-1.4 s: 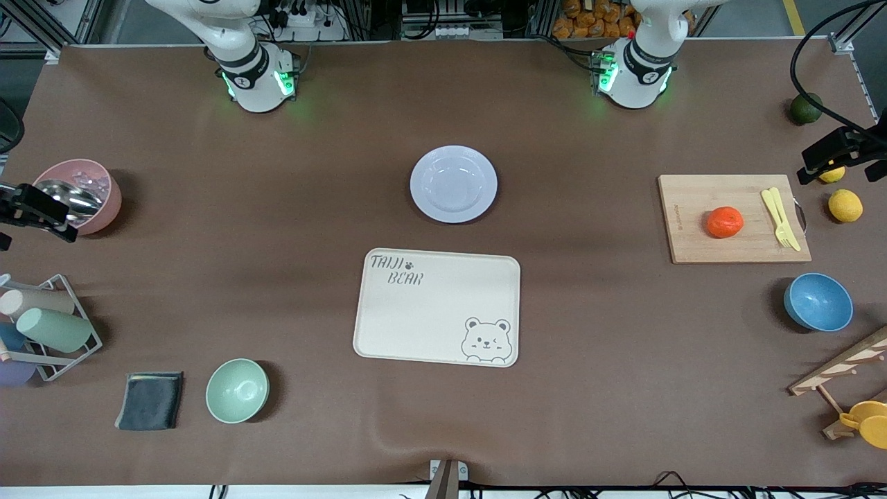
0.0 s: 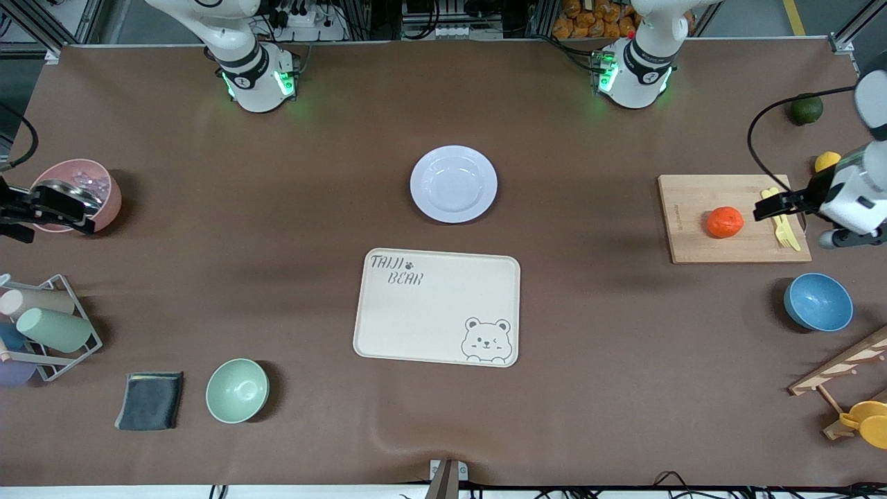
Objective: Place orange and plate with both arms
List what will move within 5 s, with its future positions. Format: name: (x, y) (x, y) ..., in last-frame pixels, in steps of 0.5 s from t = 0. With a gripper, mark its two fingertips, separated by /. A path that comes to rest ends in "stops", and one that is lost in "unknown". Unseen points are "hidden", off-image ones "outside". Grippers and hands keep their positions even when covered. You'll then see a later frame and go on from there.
orange: (723, 222) (723, 222) (723, 222) (723, 222) (723, 222) (723, 222) (711, 235) (619, 233) hidden hidden hidden
robot's left gripper: (758, 217)/(804, 210) (733, 219)/(772, 211) (723, 225)/(758, 216) (717, 223)/(750, 214) (711, 226)/(743, 217) (713, 227)/(737, 220) (702, 239)/(730, 235) (605, 235)/(634, 230) (497, 206)/(525, 199) (458, 191)/(482, 182) (451, 196)/(473, 186)
robot's right gripper: (35, 237)/(91, 229) (41, 245)/(98, 236) (60, 240)/(113, 233) (121, 223)/(167, 215) (200, 202)/(234, 194) (212, 197)/(241, 192) (245, 218)/(272, 215) (273, 219)/(295, 217) (288, 222)/(304, 220) (291, 222)/(305, 220) (311, 225)/(322, 224)

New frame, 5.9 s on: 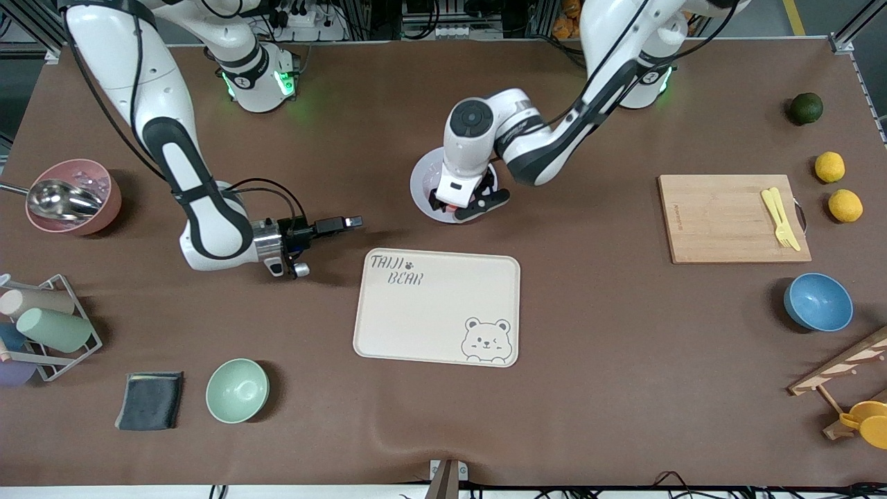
orange: hidden hidden (456, 194) (456, 194) (456, 194) (460, 197) (458, 202) (456, 213) (455, 275) (452, 300) (448, 311)
white plate: (453, 183) (453, 183) (453, 183) (453, 183) (453, 183) (456, 183) (452, 189) (449, 200) (450, 259) (449, 285) (445, 297)
robot's left gripper: (444, 208)/(476, 194) (507, 231)/(547, 214) (592, 264)/(636, 245) (658, 266)/(707, 252) (754, 221)/(809, 214) (776, 190)/(834, 184) (784, 175)/(842, 168) (782, 174)/(838, 166) (784, 179)/(841, 172) stops
robot's right gripper: (353, 224)/(361, 220) (372, 217)/(381, 213) (394, 207)/(405, 202) (407, 198)/(415, 193) (418, 193)/(425, 188) (424, 190)/(424, 189) (422, 192)/(422, 192) (413, 206)/(413, 205) (411, 258)/(411, 258) (412, 287)/(413, 286) (406, 294)/(406, 293)

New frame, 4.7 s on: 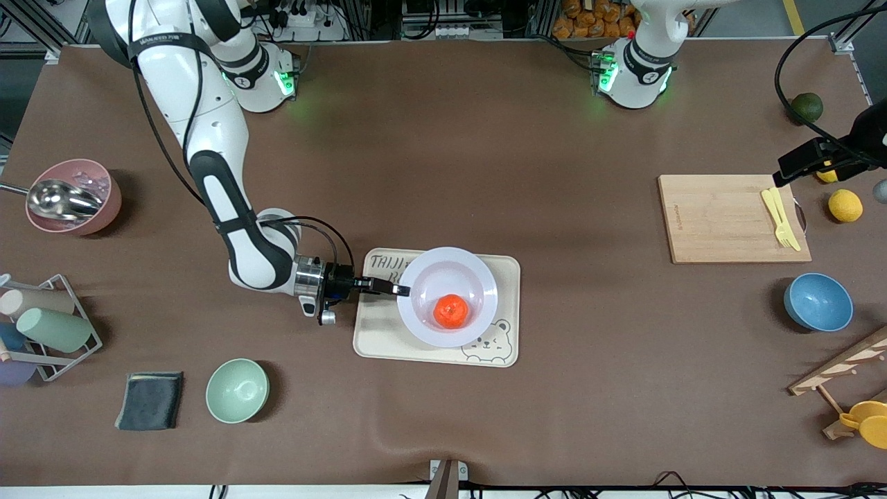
robot's right gripper: (410, 291)/(410, 291) (404, 292)/(404, 292) (407, 291)/(409, 290) (404, 294)/(409, 291) (395, 296)/(402, 292) (385, 297)/(393, 294) (369, 290)/(377, 291) (321, 292)/(334, 295) (233, 287)/(254, 289) (101, 257)/(142, 257) (33, 211)/(83, 208)

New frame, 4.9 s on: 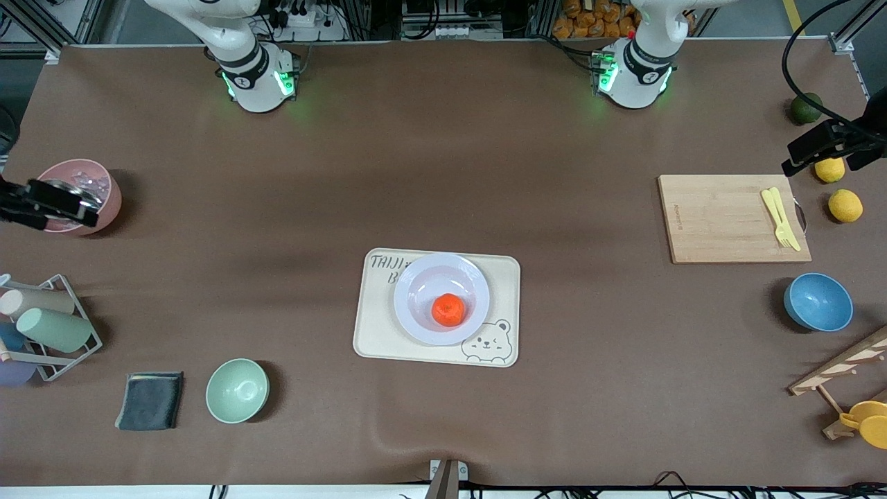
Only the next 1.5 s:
robot's left gripper: (788, 171)/(847, 165) (787, 171)/(846, 165) (782, 171)/(841, 166) (755, 174)/(813, 171)
robot's right gripper: (49, 225)/(95, 222) (33, 191)/(86, 190) (46, 199)/(98, 198) (33, 198)/(88, 199)

